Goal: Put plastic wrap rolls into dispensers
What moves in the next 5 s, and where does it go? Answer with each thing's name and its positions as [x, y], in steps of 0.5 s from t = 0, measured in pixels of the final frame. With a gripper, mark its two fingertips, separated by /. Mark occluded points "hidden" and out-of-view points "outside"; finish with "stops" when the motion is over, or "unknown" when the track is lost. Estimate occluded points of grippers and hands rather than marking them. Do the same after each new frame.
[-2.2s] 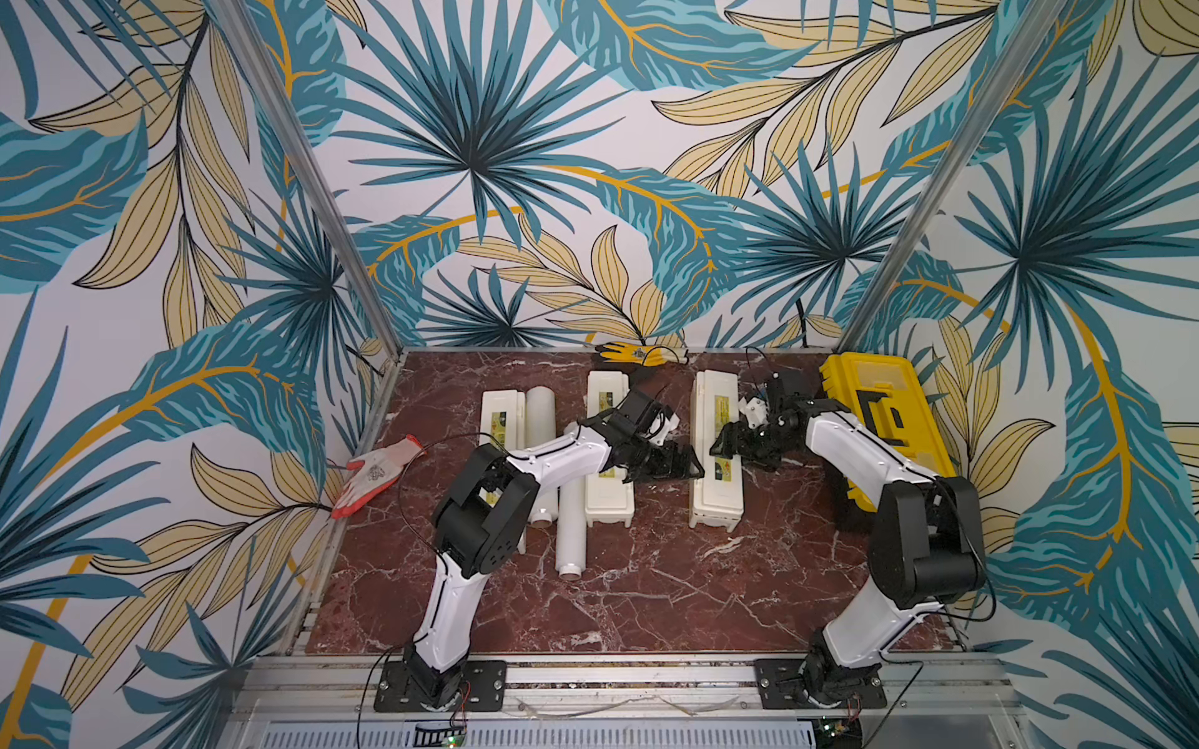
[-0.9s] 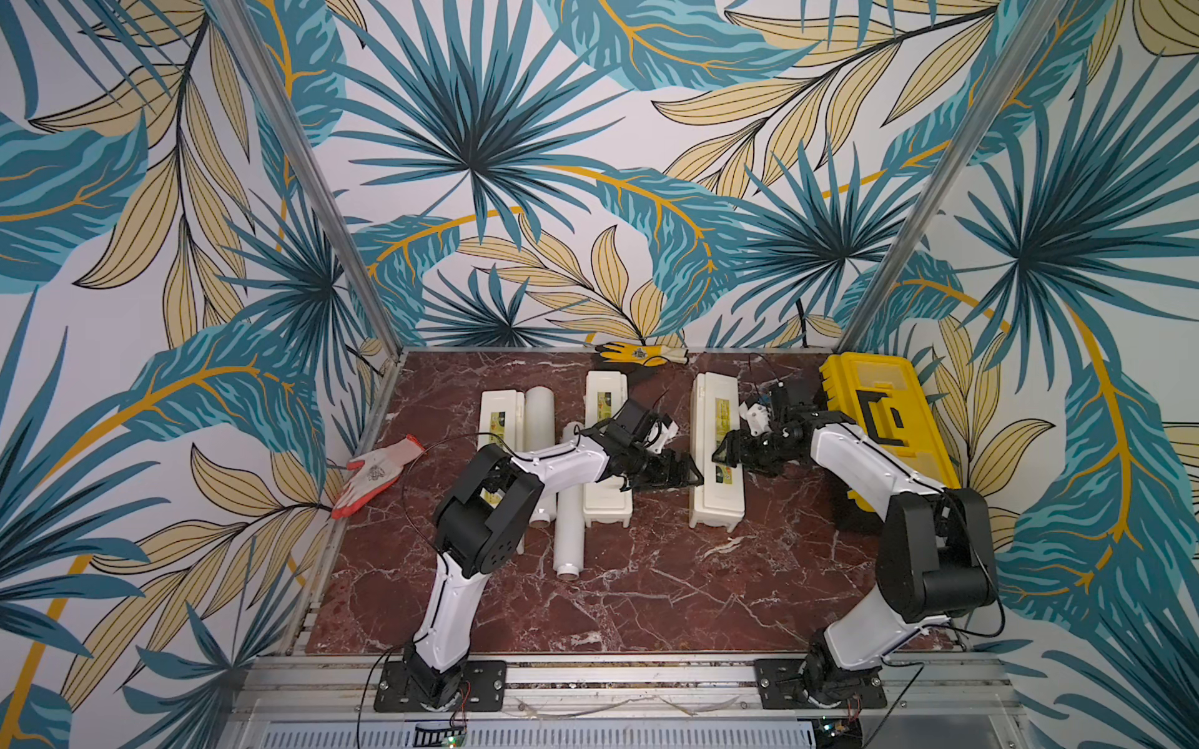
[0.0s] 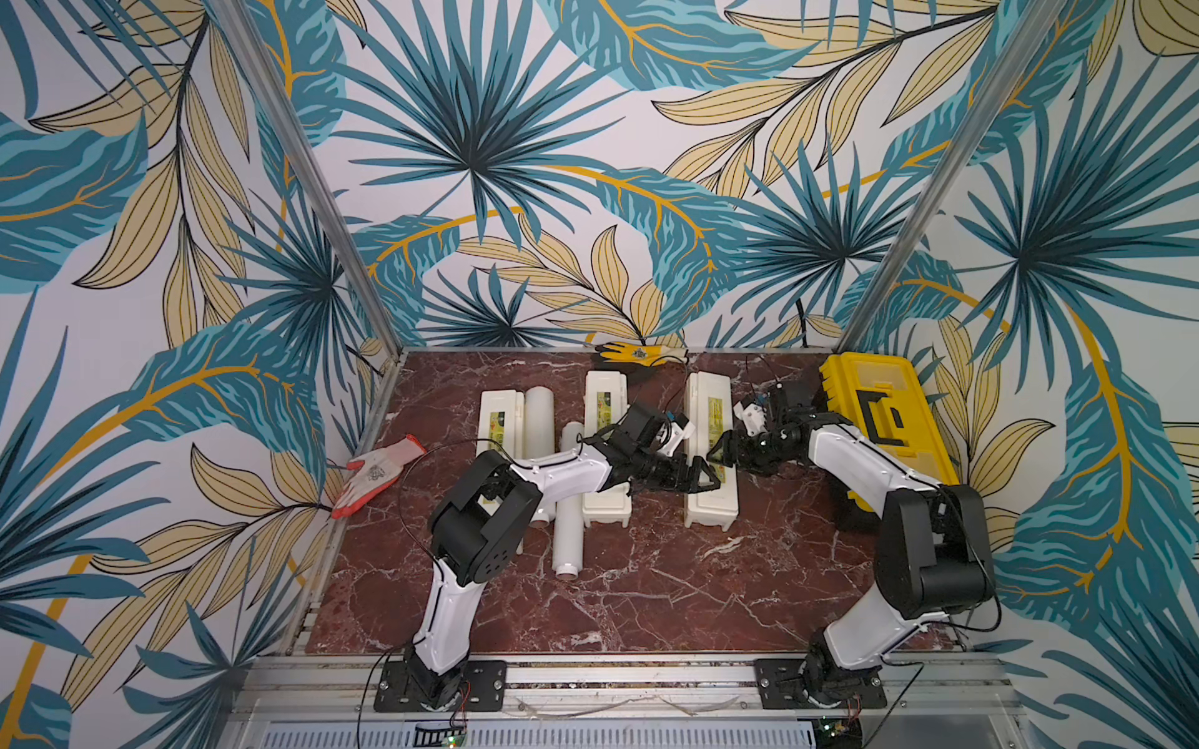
left gripper: [721, 485]/[708, 489] [713, 489]/[703, 492] [711, 488]/[701, 492] [712, 494]/[701, 497] [713, 496]/[702, 499] [713, 498]/[702, 500] [712, 498]/[702, 500] [714, 498]/[702, 500] [709, 498]/[697, 500] stops
right gripper: [706, 457]/[719, 463] [706, 457]/[719, 463] [704, 458]/[717, 463] [702, 463]/[717, 468] [700, 473]/[715, 479] [704, 479]/[719, 485] [716, 479]/[729, 485] [716, 479]/[728, 485] [708, 481]/[723, 486] [701, 465]/[718, 469] [701, 428]/[717, 433]

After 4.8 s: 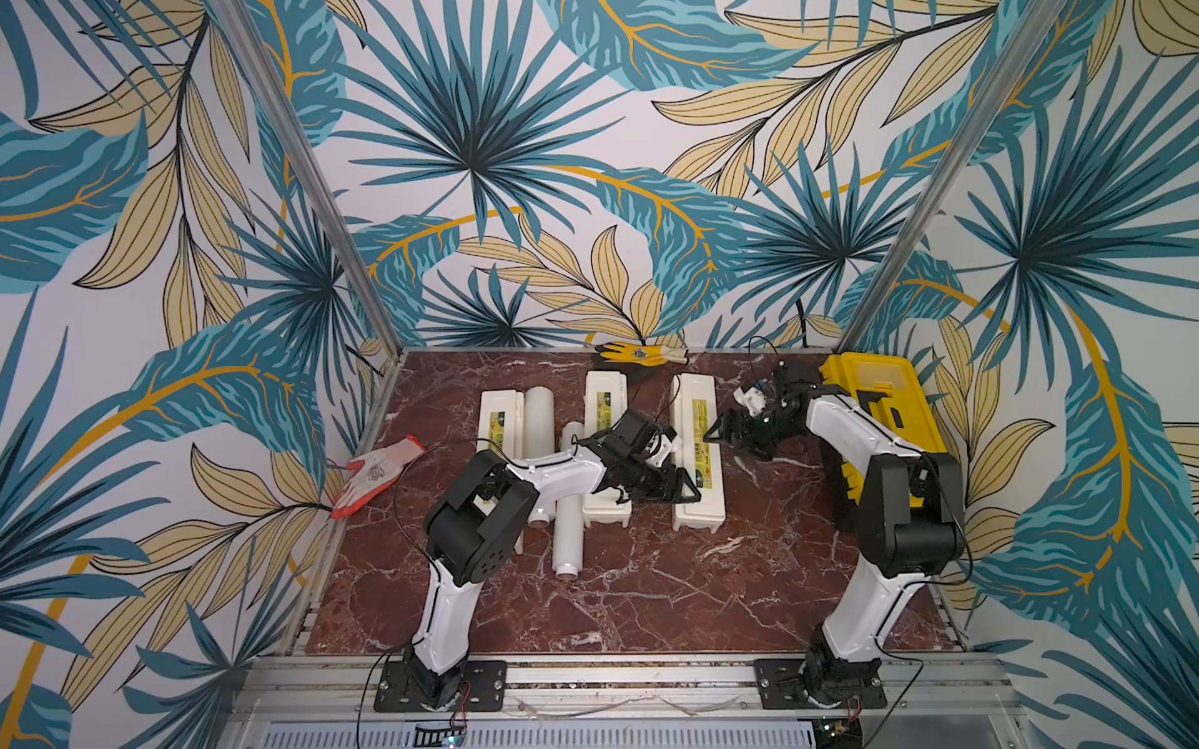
left gripper: [701, 498]/[689, 500] [702, 498]/[689, 500] [698, 439]/[686, 444] [697, 424]/[686, 429] [695, 408]/[684, 414] [694, 391]/[681, 398] [699, 396]/[676, 401] [704, 402]/[671, 405] [714, 418]/[669, 419] [717, 440]/[671, 440] [714, 453]/[669, 451]
right gripper: [704, 438]/[719, 442] [695, 414]/[714, 419] [694, 415]/[712, 421] [696, 403]/[714, 410] [695, 394]/[712, 400] [695, 397]/[711, 401] [704, 399]/[718, 404] [712, 401]/[724, 408] [731, 416]/[740, 423] [719, 470]/[729, 479] [702, 476]/[714, 483]

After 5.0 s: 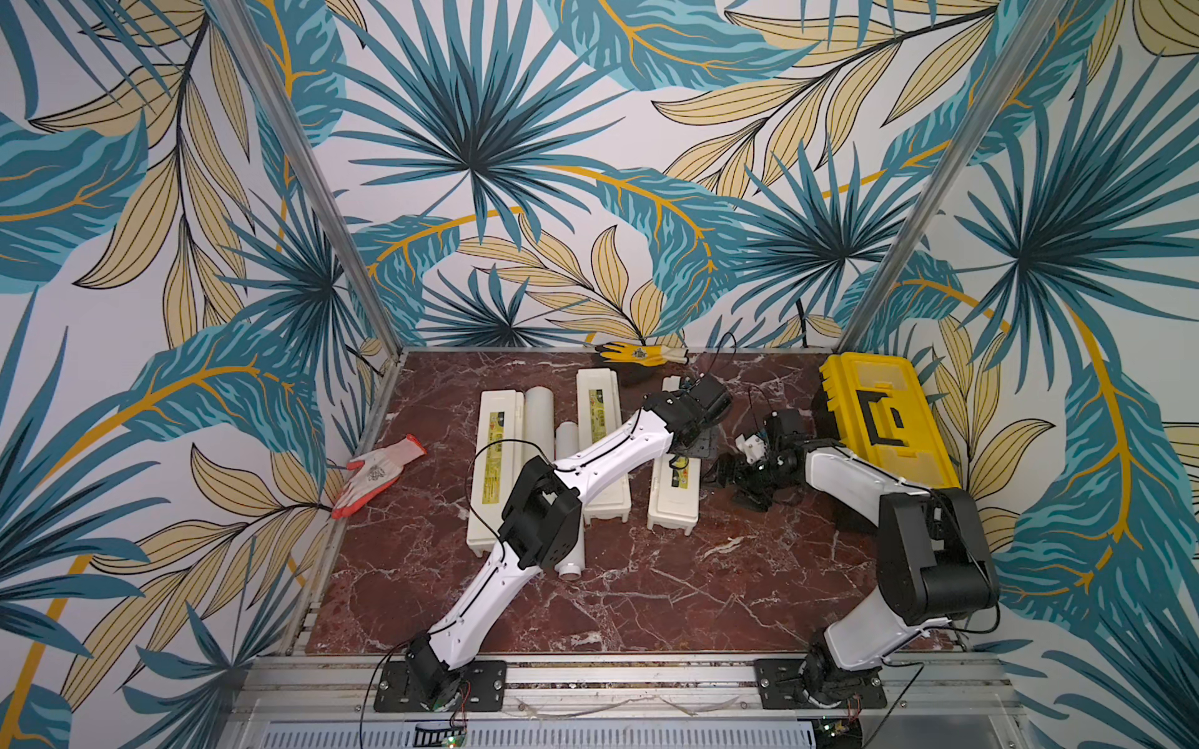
cream dispenser with yellow label: [678, 453] [678, 453] [678, 451] [678, 449] [674, 447] [670, 446] [658, 446] [658, 446] [682, 445] [733, 444] [749, 442]
left gripper: [714, 453]/[669, 451] [712, 460]/[672, 455] [706, 450]/[661, 448] [699, 438]/[648, 440] [694, 434]/[647, 436] [680, 411]/[646, 414] [643, 398]/[626, 398] [637, 420]/[620, 419] [635, 428]/[616, 426] [630, 424]/[610, 425] [603, 418]/[570, 421]
right gripper: [702, 476]/[714, 483] [717, 470]/[728, 476] [716, 449]/[727, 456] [714, 427]/[725, 434] [696, 413]/[707, 421] [683, 410]/[693, 419] [677, 419]/[691, 426] [694, 428]/[706, 433] [711, 427]/[723, 433] [756, 415]/[766, 424] [746, 409]/[764, 413]

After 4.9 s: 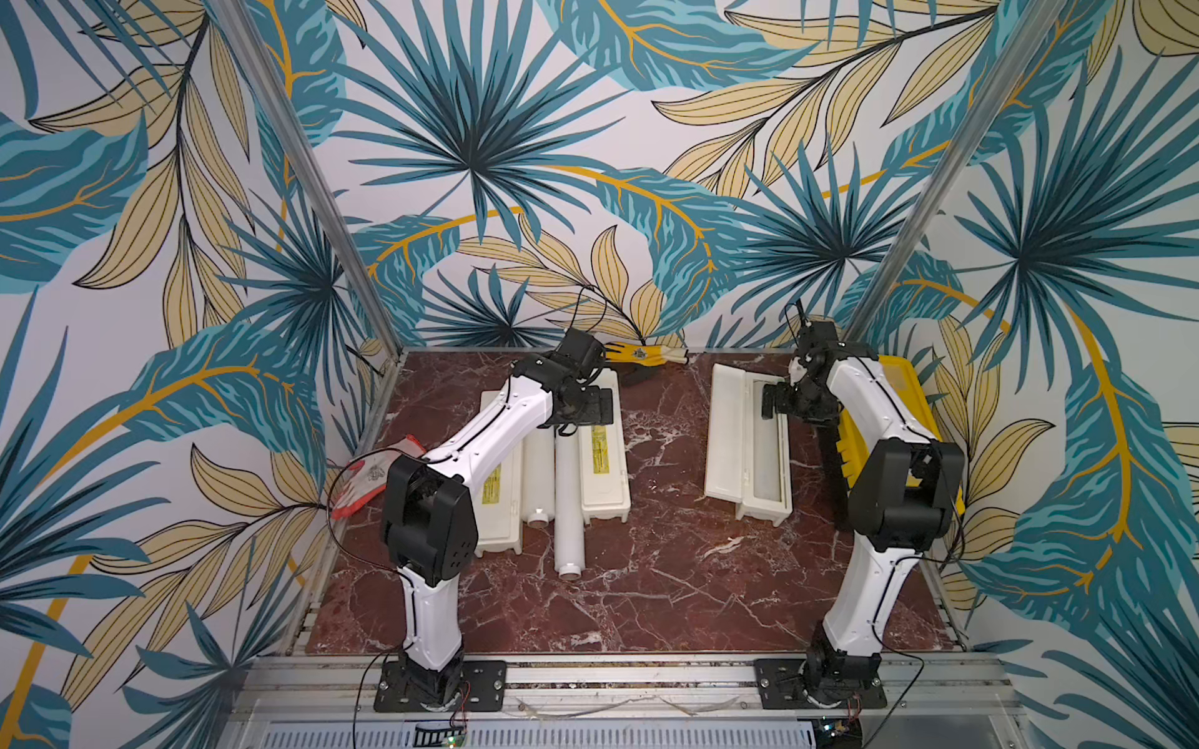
cream dispenser base: [601, 446] [601, 446] [601, 446] [618, 451] [644, 482] [651, 489] [650, 487] [650, 485] [651, 471] [652, 442] [647, 437]
cream dispenser lid with yellow label: [601, 438] [601, 438] [601, 438] [618, 444] [648, 475] [654, 482] [652, 481] [652, 479] [659, 463] [671, 433] [666, 428]
left gripper: [611, 419]/[577, 421] [551, 410]/[521, 418] [553, 421]/[523, 431] [549, 423]/[521, 433] [553, 423]/[525, 433] [568, 434]/[540, 441] [576, 439]/[548, 444] [577, 432]/[551, 440] [579, 410]/[562, 424] [594, 394]/[583, 409] [615, 389]/[597, 404]
right gripper: [762, 410]/[777, 414] [639, 403]/[674, 408] [570, 425]/[620, 427] [588, 451]/[633, 448] [615, 478]/[663, 463] [619, 476]/[669, 459] [613, 460]/[666, 448] [613, 453]/[665, 442] [624, 434]/[666, 429] [634, 399]/[667, 401] [635, 391]/[666, 395]

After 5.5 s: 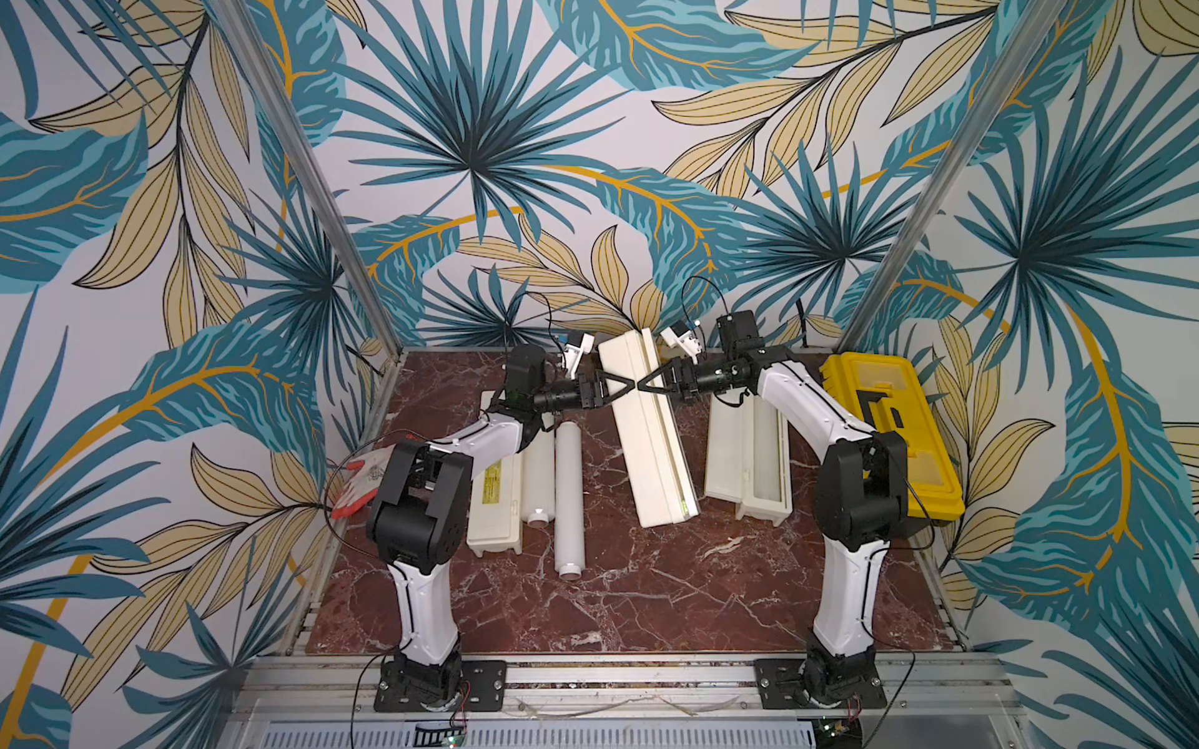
cream dispenser base: [643, 433] [641, 431] [629, 451] [629, 467] [629, 474] stops
cream dispenser lid with yellow label: [661, 423] [659, 421] [663, 442] [671, 456] [684, 461] [686, 473] [680, 484] stops
white plastic wrap roll: [570, 496] [570, 496] [570, 496] [570, 496] [570, 496] [563, 498] [562, 498] [562, 498] [563, 498] [566, 496] [595, 446]
left gripper: [635, 384]/[611, 399] [639, 384]/[622, 399] [641, 403]/[628, 418] [641, 428]/[622, 439] [633, 446]/[611, 453] [623, 451]/[593, 464] [627, 455]/[592, 466] [603, 457]/[561, 463] [588, 485]/[540, 496] [585, 497]/[545, 503] [613, 447]/[575, 450]
right gripper: [637, 384]/[665, 389] [637, 382]/[665, 389] [641, 401]/[673, 406] [645, 415]/[684, 418] [658, 423]/[701, 423] [666, 434]/[709, 439] [662, 440]/[705, 445] [668, 431]/[706, 435] stops

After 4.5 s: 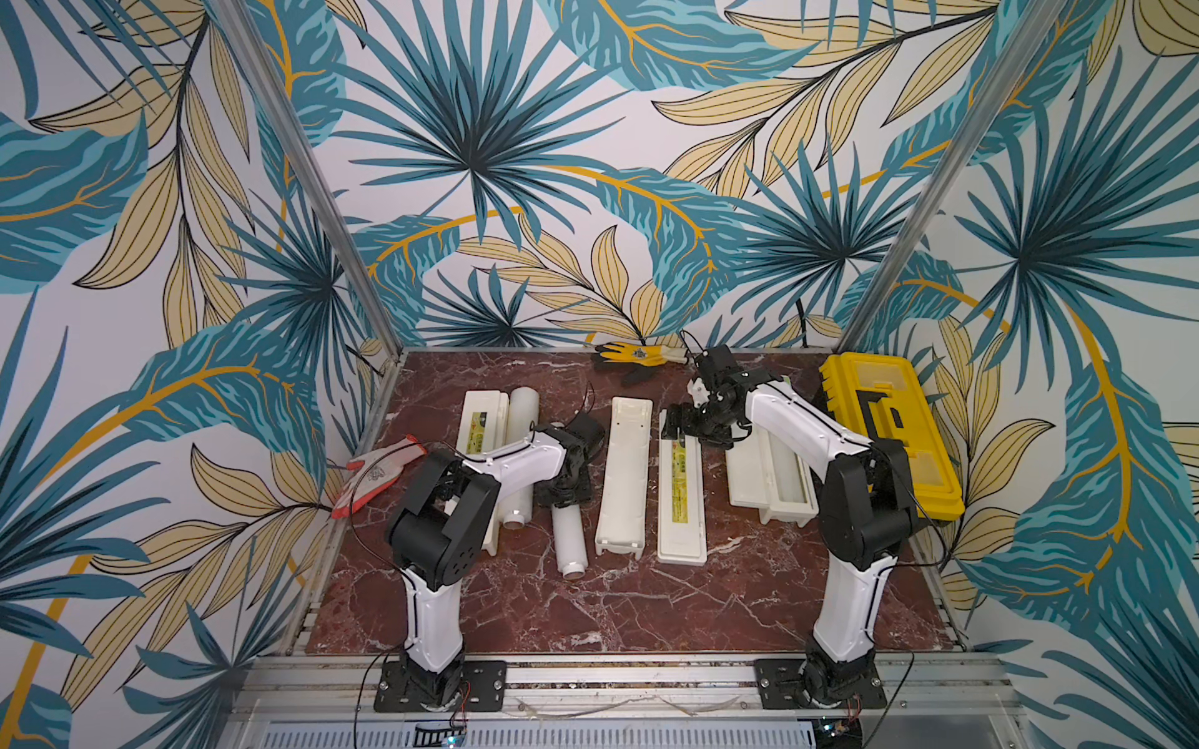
white plastic wrap roll: [566, 496] [597, 443] [623, 433] [631, 451] [625, 466] stops
left gripper: [585, 498]/[545, 504] [615, 443]/[577, 446] [642, 437]/[605, 436] [652, 453]/[614, 453] [648, 466]/[607, 466] [648, 475]/[604, 474] [655, 470]/[605, 469] [664, 461]/[607, 461] [629, 447]/[570, 453] [597, 455]/[543, 462] [592, 480]/[540, 483]

